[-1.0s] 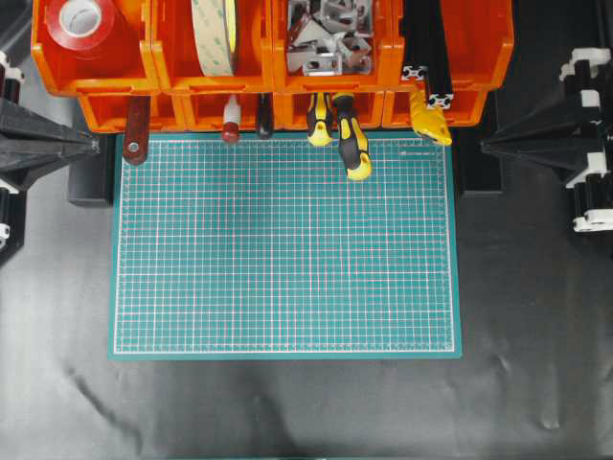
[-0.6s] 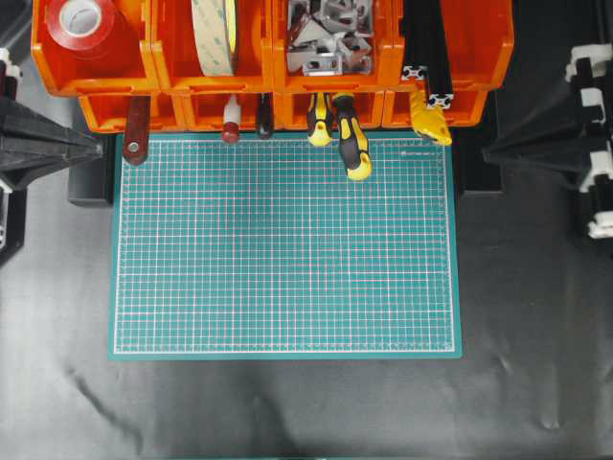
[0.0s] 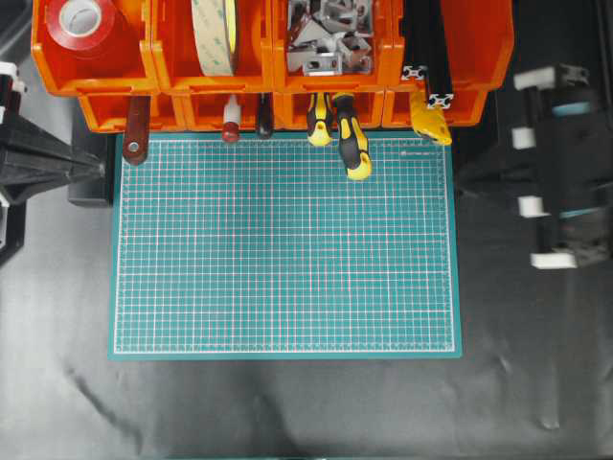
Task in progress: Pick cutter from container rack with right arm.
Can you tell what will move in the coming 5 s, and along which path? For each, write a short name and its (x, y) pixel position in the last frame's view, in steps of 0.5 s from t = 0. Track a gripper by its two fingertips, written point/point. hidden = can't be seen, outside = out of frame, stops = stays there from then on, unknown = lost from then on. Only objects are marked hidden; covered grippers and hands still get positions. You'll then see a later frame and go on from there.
yellow utility cutter: (423, 103) (423, 103) (423, 103) (423, 103) (423, 103) (423, 104) (416, 136) (400, 212) (383, 289) (307, 271) (284, 234)
robot's left gripper: (102, 166)/(101, 174) (101, 162)/(100, 170) (101, 162)/(100, 170) (102, 162)/(101, 170) (100, 160)/(99, 167) (98, 158)/(97, 166) (95, 157)/(94, 164) (85, 155)/(84, 163) (70, 151)/(69, 158) (68, 166)/(67, 174) (70, 168)/(69, 176)
robot's right gripper: (448, 196)/(446, 184) (451, 182)/(451, 172) (454, 222)/(450, 159) (428, 191)/(434, 129) (416, 177)/(429, 118) (413, 167)/(420, 134) (415, 185)/(420, 154) (443, 239)/(451, 207) (387, 367)/(384, 337) (320, 332)/(306, 311) (294, 290)/(280, 269)

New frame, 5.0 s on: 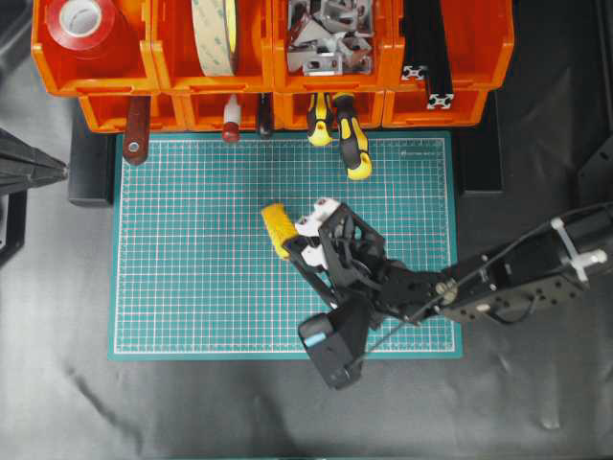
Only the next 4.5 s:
yellow utility cutter: (284, 234) (291, 239) (299, 244) (306, 246) stops
robot's left gripper: (70, 168)/(69, 176) (71, 169)/(69, 176) (71, 169)/(69, 177) (71, 169)/(69, 177) (64, 168)/(63, 176) (58, 169)/(56, 177) stops
robot's right gripper: (294, 289)/(280, 269) (297, 299)/(283, 278) (318, 330)/(289, 286) (326, 337)/(300, 284) (353, 311)/(344, 241) (454, 282)/(438, 207) (528, 238)/(509, 163) (530, 230)/(514, 157) (529, 227)/(515, 154) unknown

